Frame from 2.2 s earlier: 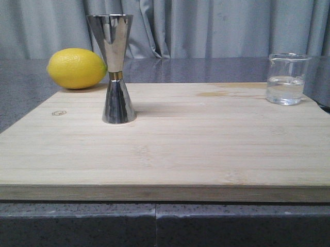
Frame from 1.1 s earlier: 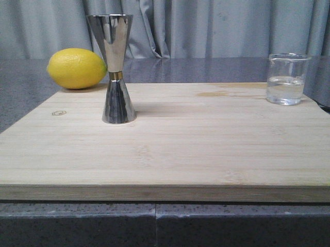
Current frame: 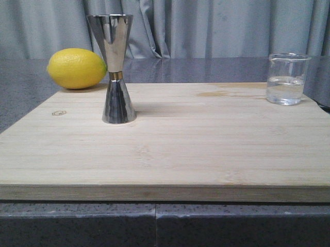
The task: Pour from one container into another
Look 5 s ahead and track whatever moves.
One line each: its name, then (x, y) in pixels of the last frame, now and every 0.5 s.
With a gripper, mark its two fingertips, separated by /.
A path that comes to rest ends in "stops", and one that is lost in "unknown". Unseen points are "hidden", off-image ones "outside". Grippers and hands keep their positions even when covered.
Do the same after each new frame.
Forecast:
robot's left gripper: outside outside outside outside outside outside outside outside outside outside (54, 41)/(61, 42)

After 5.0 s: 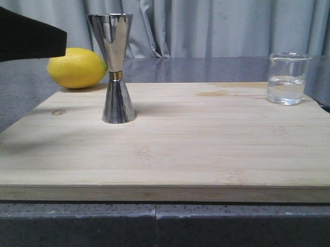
steel double-cone jigger: (114, 68) (114, 68) (114, 68) (114, 68) (114, 68) (115, 68) (115, 68) (115, 67) (114, 66) (122, 59) (127, 34)
robot's left gripper: (54, 41)/(61, 42) (74, 85)/(79, 91) (95, 70)/(100, 77) (100, 73)/(105, 80) (129, 79)/(135, 86) (130, 81)/(135, 87) (131, 82)/(134, 85) (132, 82)/(134, 84) (133, 81)/(134, 83) (141, 74)/(143, 76) (146, 50)/(148, 51)

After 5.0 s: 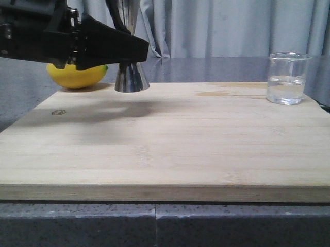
robot's right gripper: outside outside (297, 76)/outside (281, 81)/(317, 75) (271, 77)/(306, 72) (264, 79)/(298, 74) (264, 79)/(298, 74) (260, 76)/(293, 71) (260, 81)/(288, 77) (262, 81)/(286, 77) (263, 80)/(285, 77)

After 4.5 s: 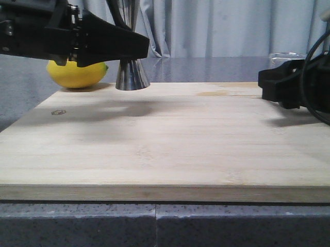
steel double-cone jigger: (128, 31) (128, 31) (128, 31) (128, 32) (128, 32) (129, 32) (133, 34) (139, 36) (142, 36) stops
small glass beaker: (287, 79) (286, 78) (286, 78) (277, 56) (263, 15) (255, 0) hidden hidden hidden hidden hidden
robot's left gripper: (146, 47)/(148, 48) (146, 47)/(148, 48) (146, 47)/(148, 48) (146, 47)/(148, 48) (146, 47)/(148, 48) (146, 47)/(148, 48) (153, 48)/(155, 49) (157, 48)/(159, 49) (163, 49)/(165, 50) stops
robot's right gripper: (262, 81)/(286, 77) (263, 80)/(285, 77) (263, 79)/(285, 76) (261, 58)/(284, 55) (246, 15)/(267, 10) outside outside outside outside outside outside

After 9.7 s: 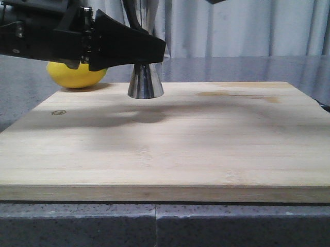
steel double-cone jigger: (143, 38) (143, 38) (143, 38) (143, 38) (143, 38) (143, 38) (143, 38) (149, 41) stops
robot's left gripper: (163, 50)/(165, 51) (163, 50)/(165, 51) (163, 50)/(165, 51) (163, 50)/(165, 51) (163, 50)/(165, 51) (163, 50)/(165, 51) (163, 50)/(165, 51) (169, 51)/(171, 52) stops

